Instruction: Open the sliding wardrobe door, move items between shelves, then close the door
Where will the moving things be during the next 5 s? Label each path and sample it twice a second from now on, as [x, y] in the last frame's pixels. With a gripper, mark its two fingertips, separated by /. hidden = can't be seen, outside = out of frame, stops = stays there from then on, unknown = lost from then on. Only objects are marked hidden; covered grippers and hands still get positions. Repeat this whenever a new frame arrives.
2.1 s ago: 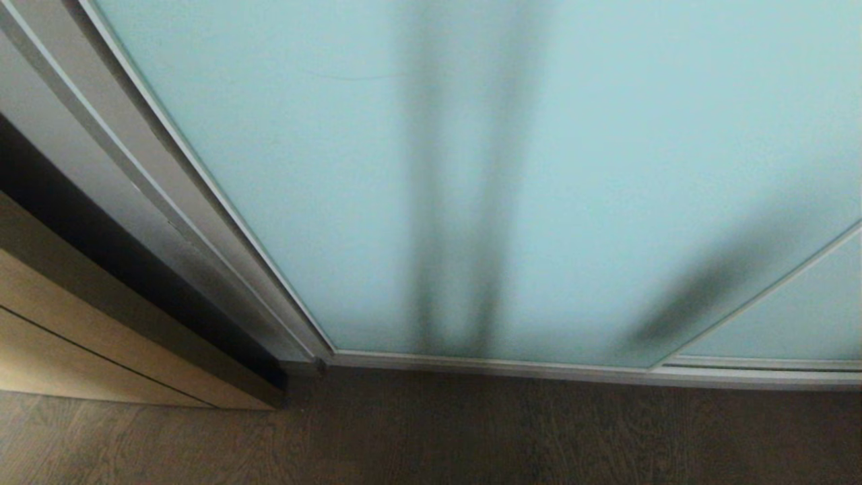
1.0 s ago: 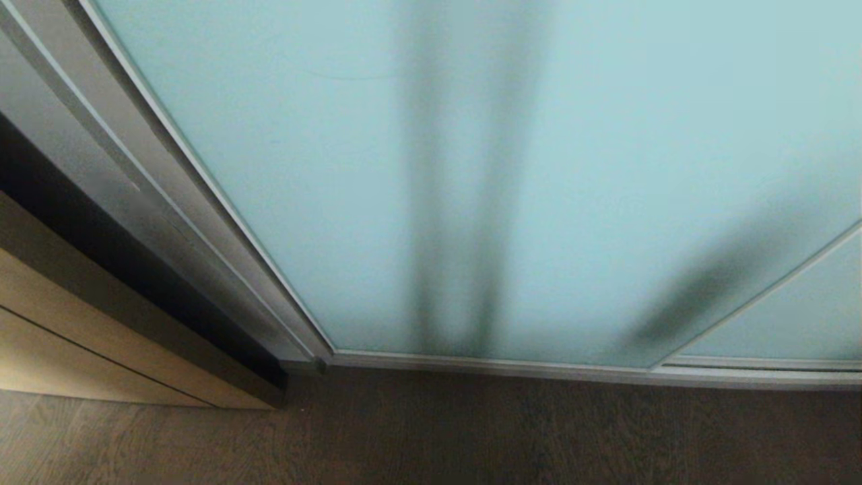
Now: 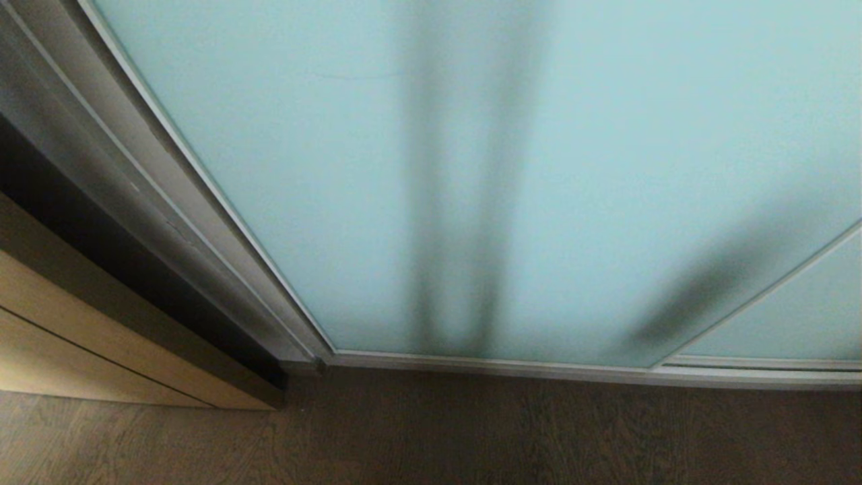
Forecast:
pale blue sliding wardrobe door: [506, 162] [506, 162] [506, 162] [506, 162] [506, 162] [506, 162] [508, 162] [515, 162] [528, 165] [549, 168] [565, 170]

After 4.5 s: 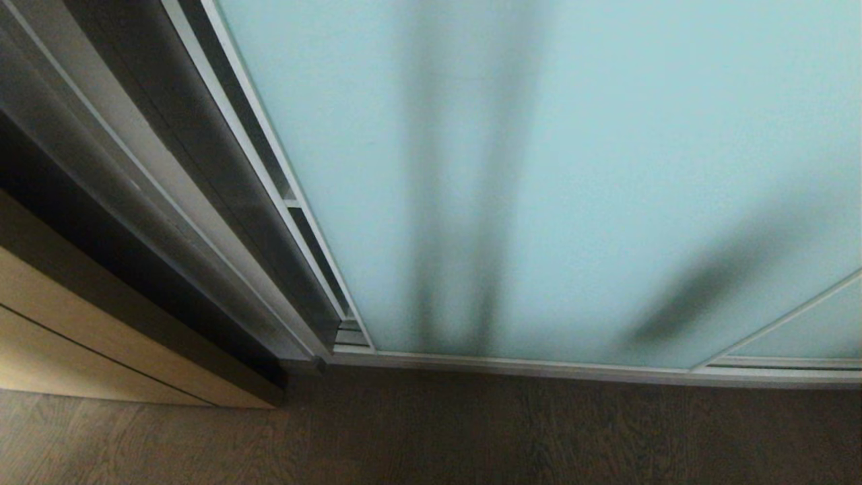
pale blue sliding wardrobe door: [551, 168] [566, 170] [578, 172] [598, 174] [637, 179] [679, 188] [711, 200] [738, 214] [752, 228] [760, 242] [764, 250]

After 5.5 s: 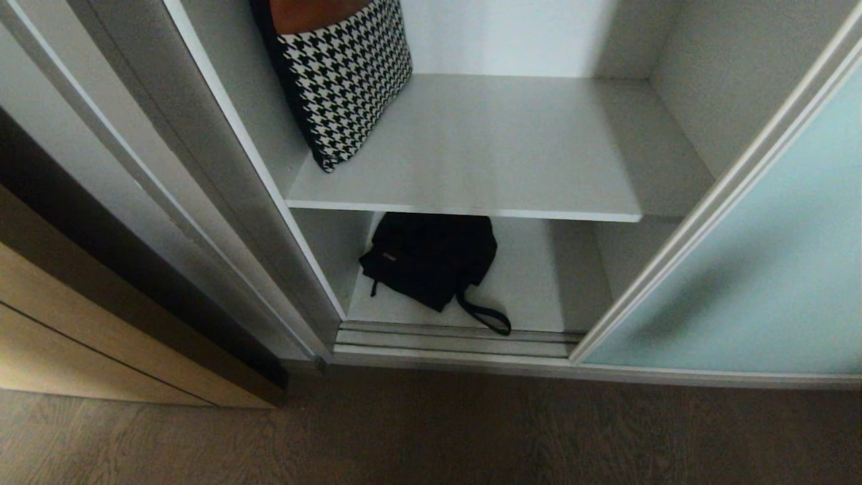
pale blue sliding wardrobe door: [766, 255] [768, 260] [769, 263] [769, 263] [769, 263] [771, 269] [774, 279] [778, 281] [780, 279] [781, 278] [781, 300]
black bag with strap: [431, 255] [431, 255] [431, 255] [431, 255] [431, 255] [431, 238] [429, 215] [428, 190] [426, 170] [426, 163] [426, 175]

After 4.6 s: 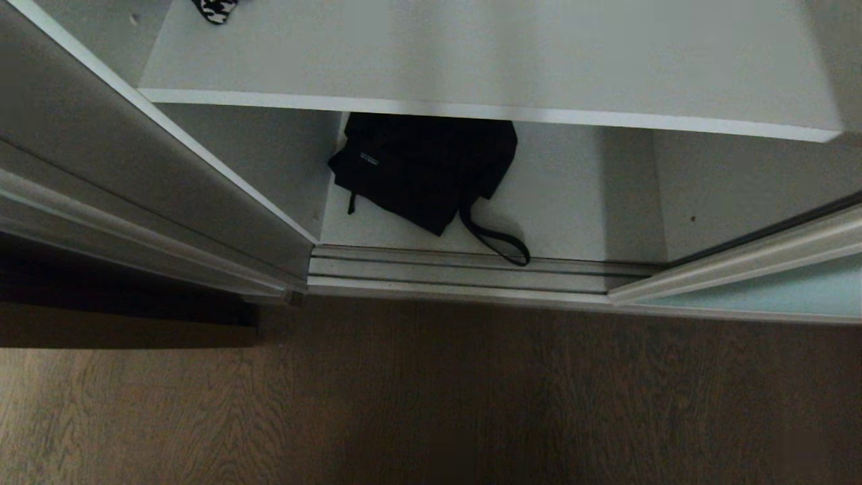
pale blue sliding wardrobe door: [781, 278] [781, 305] [772, 332] [765, 350] stops
black bag with strap: [426, 163] [426, 178] [426, 196] [426, 207] stops

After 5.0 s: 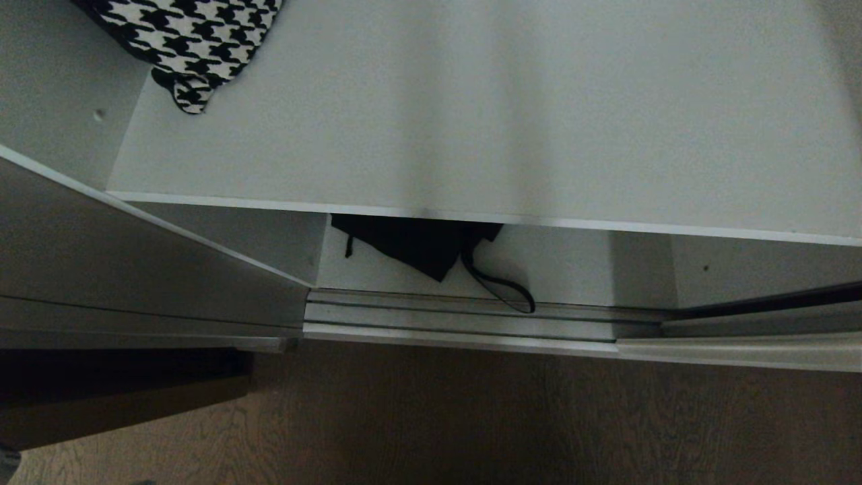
left gripper: outside outside [248, 455]/[250, 463] [289, 463]/[291, 471] [322, 418]/[335, 437] [345, 346]/[373, 382] [368, 273]/[411, 326] [370, 257]/[417, 298] [369, 238]/[422, 269] [373, 224]/[436, 247] [380, 218]/[445, 239]

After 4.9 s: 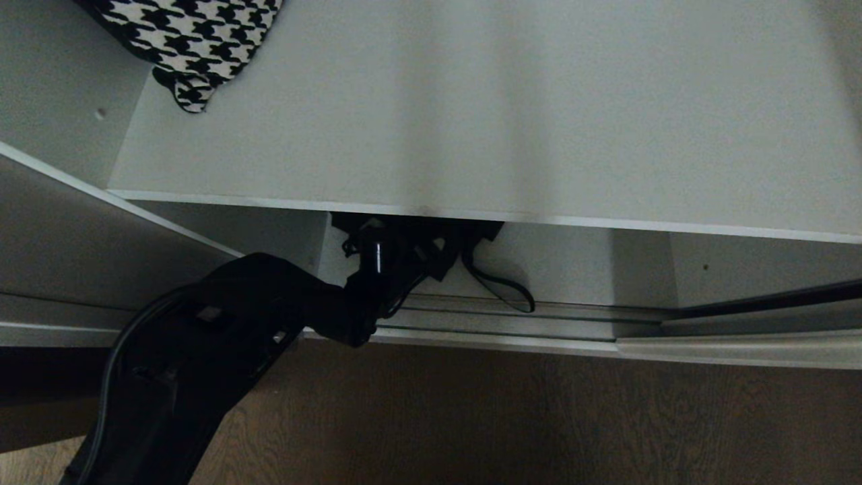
pale blue sliding wardrobe door: [765, 350] [765, 348] [765, 346] [765, 344] [765, 344] [765, 344] [765, 344] [767, 337] [774, 301] [780, 256] [780, 256]
left gripper: [380, 218]/[444, 240] [384, 214]/[449, 232] [387, 211]/[449, 228] [393, 212]/[435, 230] [398, 214]/[421, 229] [399, 216]/[420, 231] [400, 219]/[422, 235] [401, 216]/[423, 233] [403, 213]/[425, 230] [401, 210]/[423, 228] [392, 210]/[415, 230]

